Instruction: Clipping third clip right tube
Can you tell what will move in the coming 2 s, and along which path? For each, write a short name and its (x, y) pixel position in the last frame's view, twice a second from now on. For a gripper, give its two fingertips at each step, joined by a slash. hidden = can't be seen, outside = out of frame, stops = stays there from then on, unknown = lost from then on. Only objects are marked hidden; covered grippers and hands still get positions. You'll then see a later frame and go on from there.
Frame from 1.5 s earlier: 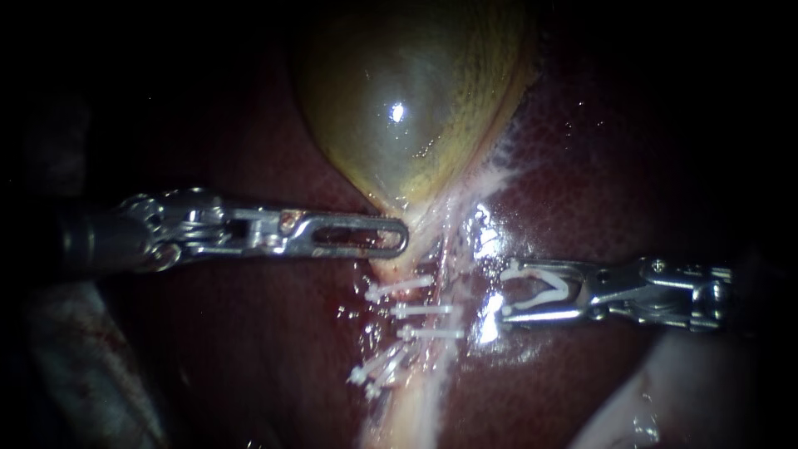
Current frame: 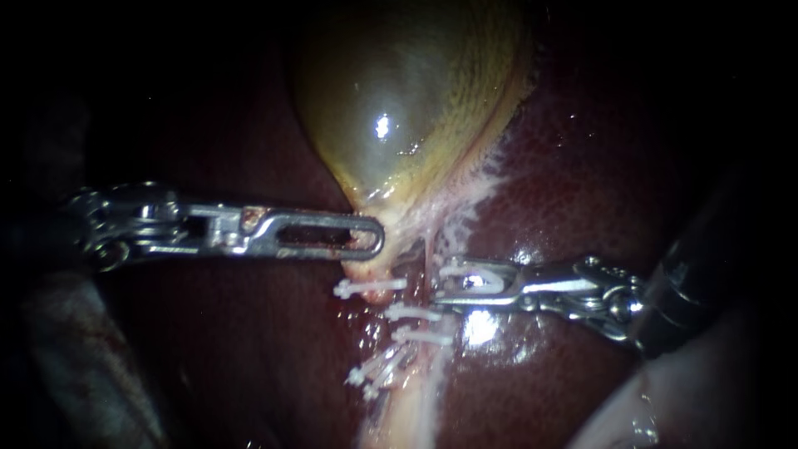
white surgical clip: (470, 281) (456, 277) (442, 274) (430, 271) (428, 270)
right gripper: (443, 261)/(433, 302) (428, 258)/(419, 297) (413, 256)/(405, 293) (401, 256)/(394, 288) (399, 263)/(394, 279)

